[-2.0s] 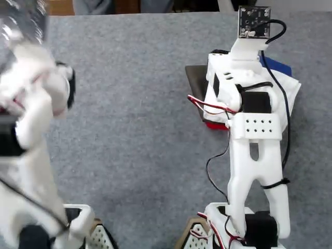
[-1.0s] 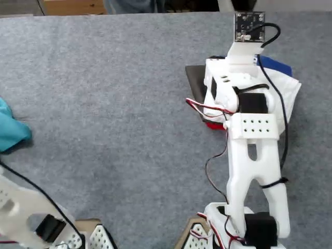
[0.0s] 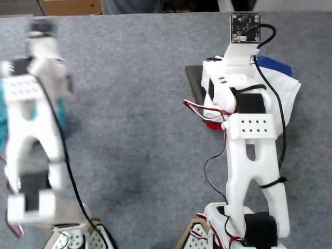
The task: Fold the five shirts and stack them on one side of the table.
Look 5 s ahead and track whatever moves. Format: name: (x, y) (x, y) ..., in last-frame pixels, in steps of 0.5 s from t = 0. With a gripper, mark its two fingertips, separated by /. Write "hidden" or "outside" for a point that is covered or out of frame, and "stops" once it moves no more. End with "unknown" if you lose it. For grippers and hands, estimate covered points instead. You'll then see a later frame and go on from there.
teal t-shirt: (27, 114) (39, 118) (50, 123) (62, 127) (85, 120) (104, 114) (107, 112) (109, 110) stops
right gripper: (226, 75)/(217, 75) (179, 94)/(172, 95) (133, 112)/(128, 115) (87, 131)/(83, 135) (124, 107)/(120, 110) (149, 88)/(145, 91) (129, 92)/(121, 98) (108, 95)/(98, 105) (104, 149)/(97, 159) (106, 163)/(101, 173) (110, 160)/(106, 170)

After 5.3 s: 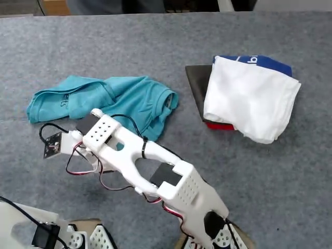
teal t-shirt: (110, 110) (110, 110) (110, 110) (110, 110) (110, 110) (110, 110) (105, 110) (88, 106) (120, 108) (113, 117) (113, 117)
left gripper: outside outside outside outside outside outside outside outside outside (4, 120)/(0, 128) (41, 118)/(36, 124)
right gripper: (113, 158)/(109, 168) (112, 160)/(107, 170) (106, 156)/(102, 167) (109, 160)/(105, 168) (105, 155)/(102, 160) (96, 139)/(94, 144) (70, 119)/(66, 124) (49, 61)/(45, 68) (170, 39)/(166, 43) (177, 83)/(173, 85) (177, 86)/(173, 88)

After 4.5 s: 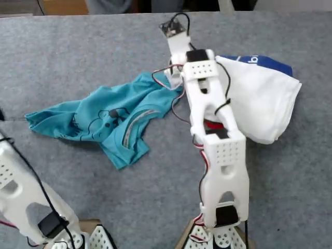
teal t-shirt: (113, 117) (113, 117) (113, 117) (90, 111) (66, 105) (59, 115) (75, 140) (84, 150) (89, 156) (89, 159) (90, 168)
left gripper: (4, 120)/(0, 128) (41, 118)/(36, 124) (78, 116)/(72, 120) outside outside outside outside (25, 146)/(13, 150) (56, 131)/(40, 137) (64, 151)/(58, 155) (50, 177)/(46, 181)
right gripper: (177, 83)/(173, 85) (177, 86)/(173, 88) (177, 88)/(173, 90) (145, 70)/(141, 73) (112, 51)/(108, 56) (107, 44)/(103, 49) (151, 70)/(147, 73) (194, 114)/(190, 116) (209, 141)/(205, 144) (207, 142)/(203, 145) (202, 144)/(197, 147)

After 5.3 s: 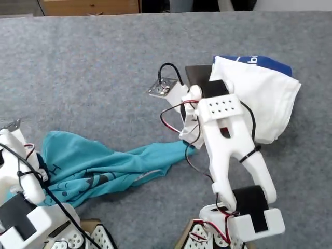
teal t-shirt: (89, 170) (86, 175) (83, 176) (80, 175) (79, 174) (79, 173) (80, 171) (86, 151) (87, 153) (88, 156) (90, 159)
left gripper: (49, 182)/(45, 185) (35, 193)/(30, 198) (28, 139)/(12, 146) (42, 133)/(32, 138) (50, 132)/(38, 136) (49, 134)/(37, 139) (46, 135)/(41, 137) (36, 100)/(32, 102) (24, 103)/(7, 114) (27, 141)/(17, 148) (29, 170)/(23, 173)
right gripper: (196, 146)/(192, 149) (192, 136)/(188, 138) (191, 136)/(187, 138) (188, 131)/(184, 133) (185, 125)/(181, 127) (183, 121)/(178, 123) (183, 121)/(178, 123) (175, 103)/(171, 105) (172, 103)/(168, 105) (174, 104)/(169, 106) (175, 108)/(171, 110)

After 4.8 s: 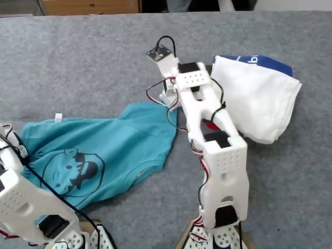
left gripper: (28, 162)/(23, 166) (27, 173)/(21, 177) (9, 148)/(2, 158) (27, 141)/(18, 148) (45, 136)/(35, 139) (41, 134)/(32, 137) (37, 132)/(29, 136) (40, 137)/(31, 140) (42, 141)/(34, 143) (41, 141)/(35, 143) (35, 134)/(31, 136)

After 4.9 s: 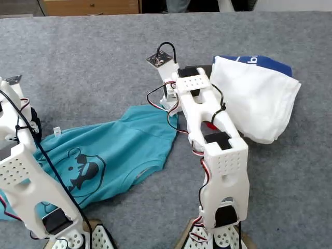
teal t-shirt: (88, 161) (79, 126) (54, 129) (37, 159) (38, 157) (46, 150) (61, 141) (100, 137) (106, 158) stops
left gripper: (39, 141)/(35, 144) (5, 86)/(1, 89) outside outside outside outside outside (14, 130)/(10, 133) (4, 167)/(1, 170) (9, 176)/(5, 179) (9, 176)/(5, 179)
right gripper: (175, 111)/(171, 113) (170, 58)/(166, 61) (215, 16)/(208, 19) (163, 61)/(154, 68) (109, 115)/(98, 125) (114, 114)/(107, 120) (131, 116)/(126, 119) (182, 137)/(177, 139) (182, 164)/(177, 168) (143, 117)/(132, 126) (123, 113)/(113, 120)

